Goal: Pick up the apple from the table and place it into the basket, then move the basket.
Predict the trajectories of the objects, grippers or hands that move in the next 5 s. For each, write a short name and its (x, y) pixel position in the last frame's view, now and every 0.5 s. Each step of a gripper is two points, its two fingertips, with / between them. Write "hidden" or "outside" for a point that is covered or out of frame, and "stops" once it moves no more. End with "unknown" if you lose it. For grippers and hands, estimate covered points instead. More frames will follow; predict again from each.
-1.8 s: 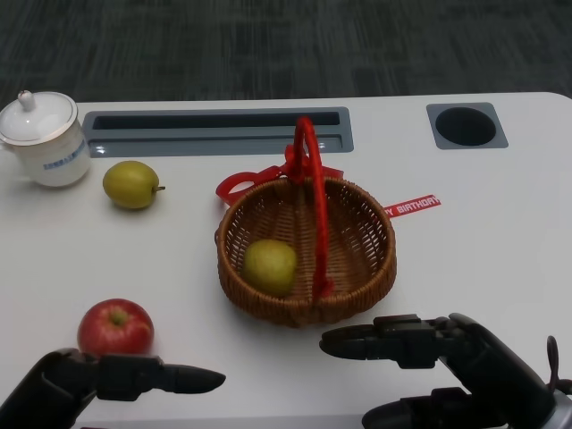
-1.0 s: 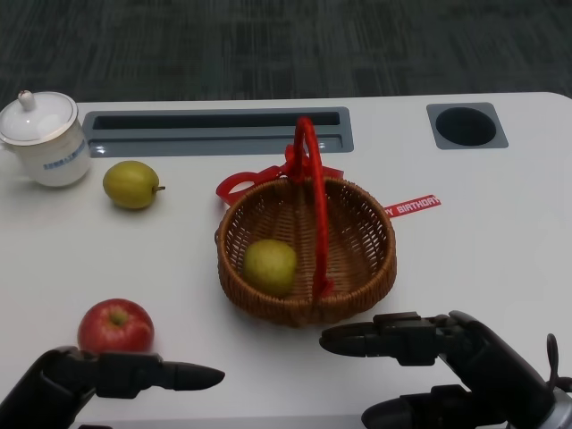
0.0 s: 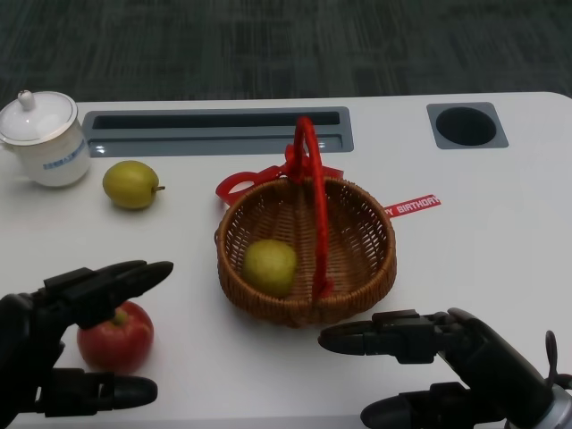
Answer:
red apple: (115, 335) (115, 335) (115, 335) (106, 304) (107, 295) (132, 309) (151, 305) (166, 279) (203, 252) (246, 240) (284, 241)
left gripper: (156, 391)/(173, 266) (155, 381)/(168, 266) (155, 371)/(164, 266) (152, 335)/(153, 241) (156, 320)/(154, 247) (175, 325)/(180, 266) (190, 318)/(199, 265) (205, 297)/(211, 242) (241, 273)/(247, 216) (267, 261)/(274, 196) (280, 258)/(286, 183)
right gripper: (360, 416)/(318, 339) (364, 419)/(321, 343) (368, 422)/(324, 347) (371, 423)/(326, 348) (376, 427)/(332, 354) (376, 427)/(332, 353) (376, 426)/(332, 353) (375, 425)/(332, 354) stops

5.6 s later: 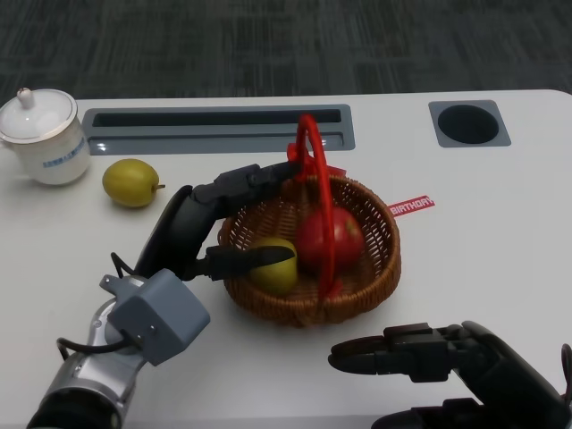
red apple: (330, 241) (333, 272) (333, 272) (333, 272) (333, 272) (325, 274) (333, 276) stops
yellow-green pear: (271, 265) (272, 261) (273, 260) (273, 260) (273, 260) (272, 255) (278, 250) (273, 259) (267, 267) stops
left gripper: (294, 254)/(301, 166) (275, 275)/(275, 157) (246, 303)/(246, 182) (238, 330)/(242, 216) (240, 340)/(248, 231) (242, 341)/(252, 233) (246, 335)/(249, 228) (243, 327)/(241, 224) (239, 320)/(235, 220) (237, 314)/(234, 220) (238, 310)/(234, 222)
right gripper: (370, 427)/(328, 360) (398, 406)/(353, 340) (407, 352)/(360, 298) (406, 313)/(356, 268) (396, 310)/(346, 275) (383, 321)/(333, 288) (378, 333)/(343, 299) (375, 330)/(344, 299) (374, 320)/(341, 290) (375, 320)/(343, 290) (377, 322)/(347, 291)

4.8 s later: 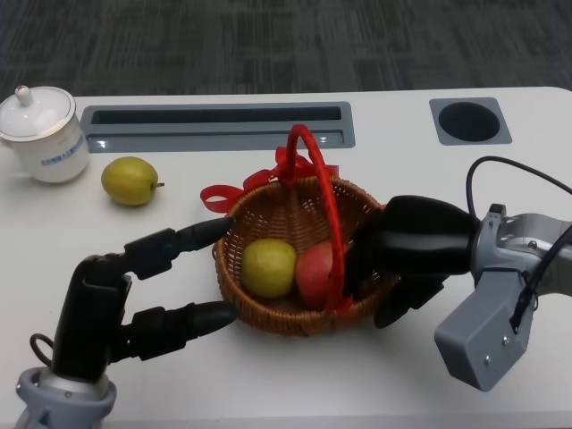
red apple: (330, 275) (341, 265) (389, 225) (447, 187) (475, 173) (484, 169) (488, 164) (493, 159) stops
wicker basket with red handle: (305, 248) (317, 235) (372, 192) (440, 152) (470, 141) (481, 137) (481, 133) (481, 130) stops
yellow-green pear: (269, 268) (280, 254) (333, 206) (402, 165) (438, 150) (451, 144) (452, 138) (454, 131) (454, 126) stops
left gripper: (237, 310)/(234, 221) (239, 308)/(235, 222) (239, 307)/(233, 220) (225, 320)/(220, 237) (206, 348)/(203, 266) (200, 354)/(197, 273) (205, 348)/(204, 268) (211, 342)/(211, 263) (215, 336)/(216, 258) (214, 330)/(216, 253) (212, 326)/(216, 249)
right gripper: (376, 324)/(346, 294) (386, 313)/(354, 280) (424, 274)/(389, 238) (460, 233)/(440, 197) (485, 215)/(465, 177) (493, 209)/(474, 167) (490, 205)/(472, 144) (487, 200)/(471, 122) (480, 210)/(462, 114) (453, 275)/(425, 164) (423, 328)/(388, 208)

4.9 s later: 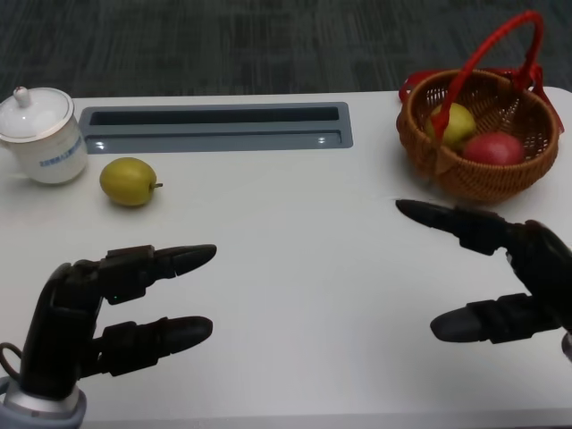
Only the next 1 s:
right gripper: (431, 327)/(396, 204) (392, 332)/(358, 225) (353, 336)/(319, 247)

